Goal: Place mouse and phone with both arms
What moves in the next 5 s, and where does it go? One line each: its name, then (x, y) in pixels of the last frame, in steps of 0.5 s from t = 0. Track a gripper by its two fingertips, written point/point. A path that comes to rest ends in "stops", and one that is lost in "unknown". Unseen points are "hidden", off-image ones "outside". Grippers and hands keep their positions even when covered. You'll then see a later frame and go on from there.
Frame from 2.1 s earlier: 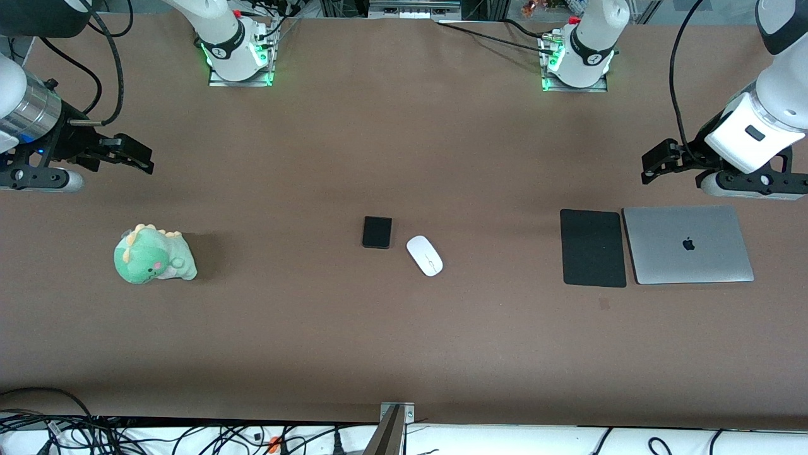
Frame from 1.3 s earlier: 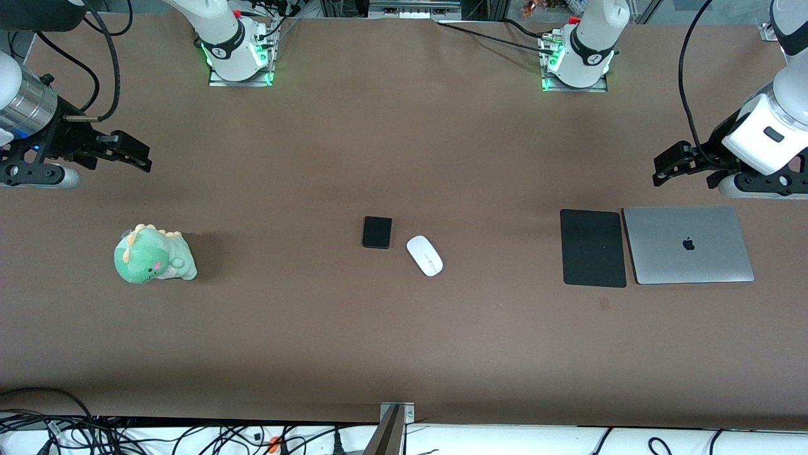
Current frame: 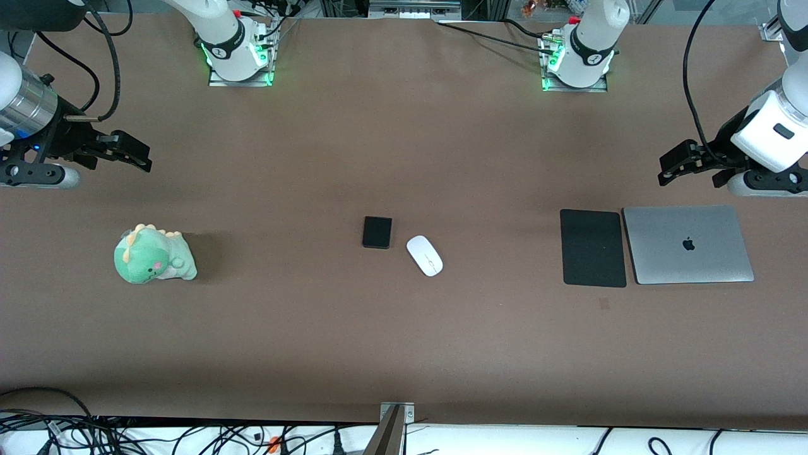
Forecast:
robot's left gripper: (662, 181)/(712, 182) (662, 180)/(712, 181) (661, 180)/(711, 181) (659, 180)/(709, 180) (658, 180)/(708, 180) (623, 190)/(670, 184) (502, 225)/(539, 209) (433, 239)/(463, 221) (414, 258)/(440, 238) stops

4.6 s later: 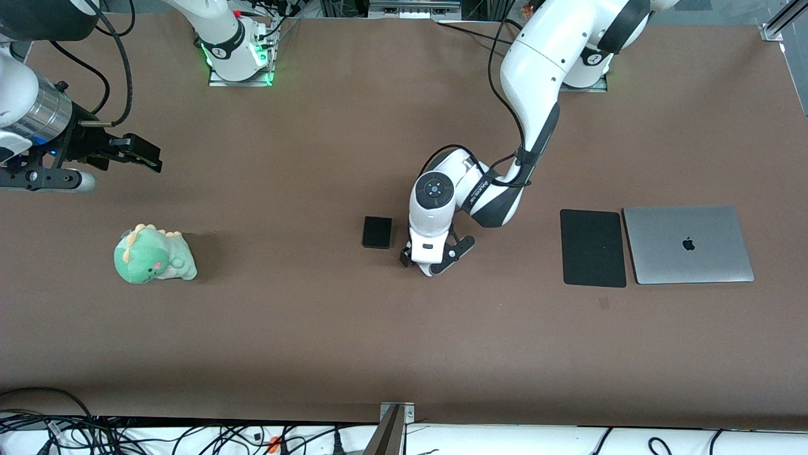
white computer mouse: (424, 255) hidden hidden hidden hidden (598, 260) (599, 253) stops
robot's left gripper: (411, 261)/(436, 241) (413, 262)/(438, 242) (418, 262)/(434, 250) (452, 274)/(472, 264) (525, 271)/(548, 266) (588, 259)/(611, 258) (585, 251)/(606, 252) (582, 250)/(610, 251) (614, 259)/(650, 261) (671, 250)/(715, 252) (711, 202)/(762, 204)
robot's right gripper: (109, 166)/(158, 168) (111, 167)/(158, 169) (117, 170)/(164, 172) (145, 182)/(189, 184) (216, 198)/(258, 203) (289, 215)/(328, 222) (330, 232)/(366, 238) (350, 240)/(384, 244) (352, 240)/(385, 244) (356, 241)/(388, 245) (359, 242)/(391, 245)

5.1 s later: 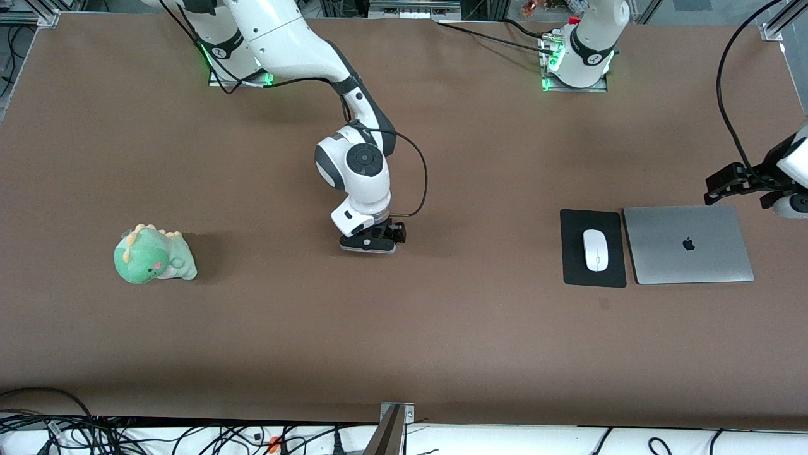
small black phone: (376, 233) (376, 233) (376, 233) (376, 234) (342, 244) (306, 255) (271, 267) (248, 264) (232, 261) stops
robot's left gripper: (707, 200)/(759, 203) (693, 197)/(744, 201) (693, 198)/(746, 202) (682, 197)/(735, 203) (681, 197)/(734, 204) (675, 196)/(727, 204) (674, 196)/(726, 204) (674, 196)/(726, 204) (674, 196)/(726, 204) (671, 196)/(724, 204) (666, 195)/(718, 204)
robot's right gripper: (360, 242)/(393, 246) (362, 244)/(394, 246) (365, 245)/(391, 247) (364, 247)/(390, 249) (341, 263)/(369, 263) (298, 281)/(327, 278) (258, 284)/(287, 283) (225, 282)/(253, 282) (213, 275)/(240, 276) stops

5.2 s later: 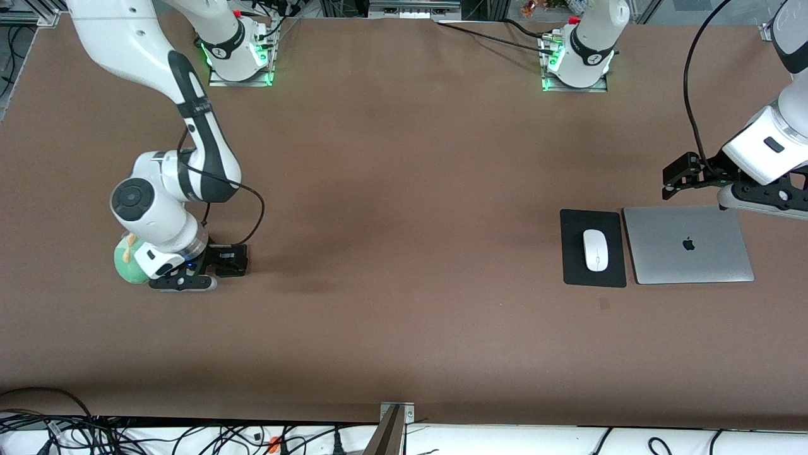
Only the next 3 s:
robot's right gripper: (204, 271)/(240, 271) (183, 252)/(222, 251) (157, 211)/(200, 208) (126, 187)/(172, 184) (79, 157)/(127, 158) (62, 150)/(112, 152) (44, 146)/(96, 149)

